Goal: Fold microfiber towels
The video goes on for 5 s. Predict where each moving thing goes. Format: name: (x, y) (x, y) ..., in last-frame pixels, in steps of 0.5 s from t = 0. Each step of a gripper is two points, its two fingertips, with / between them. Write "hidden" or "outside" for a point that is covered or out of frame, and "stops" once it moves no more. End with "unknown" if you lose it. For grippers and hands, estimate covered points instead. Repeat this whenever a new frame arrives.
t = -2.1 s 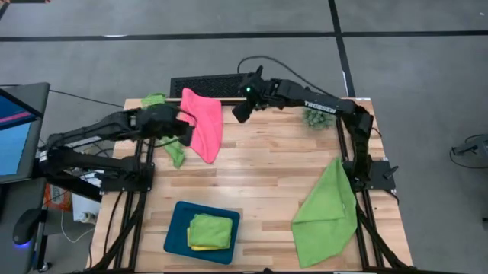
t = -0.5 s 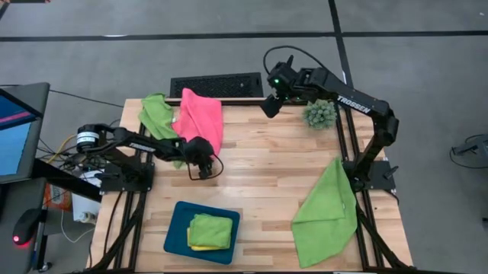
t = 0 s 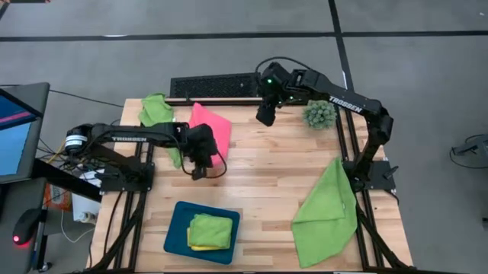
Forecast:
pink microfiber towel: (209, 135) (210, 151) (209, 151) (209, 151) (211, 151) (218, 148) (228, 135) (234, 134) (238, 143) (242, 151) (244, 155)
robot's left gripper: (213, 167)/(213, 167) (196, 187)/(196, 187) (195, 189)/(195, 190) (196, 188)/(196, 188) (196, 186)/(196, 186) (197, 177)/(197, 177) (204, 142)/(204, 142) (206, 129)/(206, 129) (214, 148)/(214, 148) (220, 159)/(220, 159) (220, 159)/(220, 159)
robot's right gripper: (258, 111)/(264, 99) (228, 138)/(228, 126) (219, 151)/(219, 140) (221, 155)/(222, 145) (224, 148)/(224, 147) (237, 139)/(237, 138) (247, 119)/(247, 117) (256, 109)/(257, 108) (261, 137)/(261, 136) (265, 160)/(266, 154) (265, 167)/(266, 159)

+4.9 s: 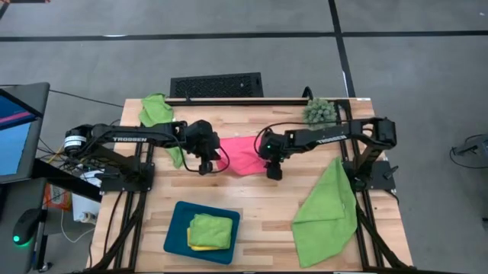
pink microfiber towel: (244, 155) (244, 155) (244, 155) (247, 153) (234, 136) (222, 126) (219, 126) (217, 125) (219, 130) (220, 134) (222, 136)
robot's left gripper: (220, 158)/(220, 158) (219, 159)/(219, 159) (218, 160)/(218, 160) (218, 156)/(218, 156) (215, 108)/(215, 108) (210, 108)/(210, 108) (209, 110)/(209, 110) (207, 113)/(207, 113) (206, 114)/(206, 114) (205, 133)/(205, 133) (198, 124)/(198, 124)
robot's right gripper: (265, 168)/(265, 159) (265, 166)/(266, 159) (266, 162)/(266, 157) (264, 157)/(264, 156) (277, 90)/(277, 90) (258, 110)/(260, 107) (217, 137)/(222, 130) (212, 138)/(217, 133) (227, 143)/(228, 142) (245, 170)/(245, 169) (226, 159)/(231, 155)

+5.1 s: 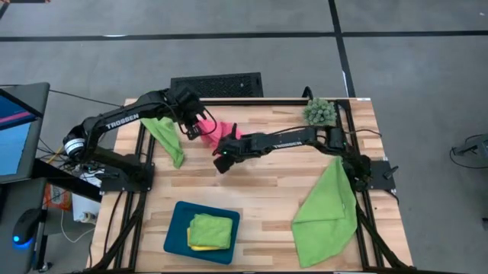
pink microfiber towel: (222, 136) (223, 137) (223, 137) (223, 136) (224, 132) (228, 115) (232, 97) (231, 101) (234, 93) (239, 90) (241, 83)
robot's left gripper: (198, 122)/(198, 122) (196, 120)/(196, 120) (197, 120)/(197, 120) (197, 120)/(197, 120) (197, 119)/(197, 119) (196, 120)/(196, 120) (196, 90)/(196, 90) (193, 76)/(193, 76) (194, 72)/(194, 72) (204, 85)/(204, 85) (200, 61)/(200, 61)
robot's right gripper: (224, 158)/(230, 153) (220, 153)/(227, 150) (222, 153)/(229, 150) (217, 153)/(225, 152) (218, 144)/(223, 144) (225, 141)/(226, 141) (267, 94)/(267, 94) (271, 82)/(272, 82) (273, 78)/(273, 78) (274, 91)/(274, 91) (284, 64)/(284, 64)

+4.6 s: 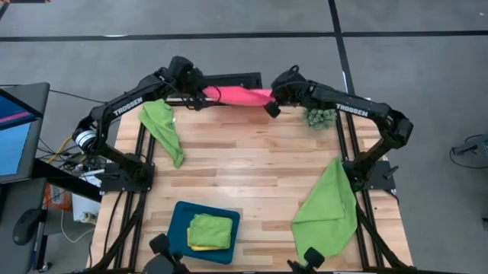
pink microfiber towel: (239, 96) (242, 80) (242, 92) (239, 121) (240, 132) (242, 129) stops
robot's left gripper: (204, 88)/(204, 88) (200, 58)/(200, 58) (205, 88)/(205, 88) (202, 131)/(202, 131) (203, 139)/(203, 139) (208, 124)/(208, 124) (208, 121)/(208, 121) (209, 119)/(210, 119) (210, 118)/(212, 121) (207, 104)/(209, 107) (205, 109)/(207, 112)
robot's right gripper: (275, 94)/(275, 94) (285, 61)/(285, 61) (278, 90)/(278, 90) (269, 134)/(270, 134) (272, 147)/(272, 147) (276, 133)/(277, 132) (278, 126)/(279, 126) (279, 123)/(281, 122) (276, 119)/(280, 119) (275, 113)/(281, 110) (276, 111)/(281, 105)

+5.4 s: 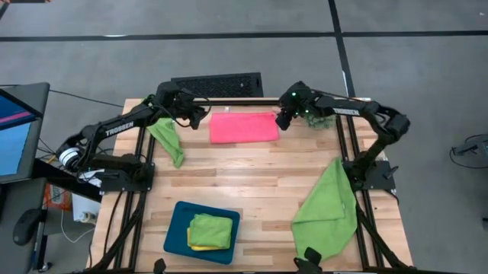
pink microfiber towel: (243, 127) (243, 127) (244, 127) (244, 127) (244, 127) (247, 125) (250, 124) (250, 124) (250, 124) (249, 124) (243, 143)
robot's left gripper: (205, 110)/(207, 113) (204, 110)/(207, 113) (204, 109)/(206, 112) (204, 109)/(206, 112) (204, 109)/(206, 112) (203, 112)/(205, 115) (204, 118)/(207, 120) (217, 120)/(219, 123) (224, 125)/(224, 126) (221, 133)/(221, 133) (216, 149)/(216, 149)
robot's right gripper: (277, 115)/(281, 110) (269, 118)/(272, 112) (267, 116)/(270, 112) (269, 117)/(271, 113) (271, 115)/(271, 115) (274, 107)/(274, 107) (277, 109)/(277, 109) (279, 109)/(282, 106) (274, 125)/(277, 121) (277, 135)/(279, 133) (274, 151)/(275, 149)

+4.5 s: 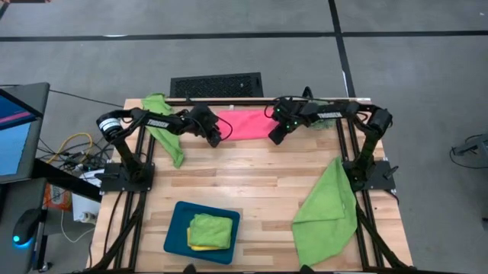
pink microfiber towel: (249, 124) (243, 143) (240, 159) (246, 163) (250, 167) (251, 166) (253, 164) (253, 164) (253, 164) stops
robot's left gripper: (221, 133)/(221, 133) (216, 149)/(216, 149) (206, 169)/(206, 169) (211, 157)/(211, 157) (224, 154)/(224, 154) (226, 157)/(226, 157) (228, 154)/(228, 154) (232, 154)/(232, 154) (244, 158)/(244, 158) (243, 163)/(243, 163) (243, 163)/(243, 163)
robot's right gripper: (277, 135)/(279, 133) (274, 151)/(275, 149) (274, 178)/(276, 175) (274, 174)/(277, 170) (278, 162)/(281, 160) (282, 162)/(286, 159) (289, 162)/(294, 160) (282, 181)/(293, 181) (284, 181)/(291, 181) (286, 181)/(287, 181) (274, 175)/(274, 175)

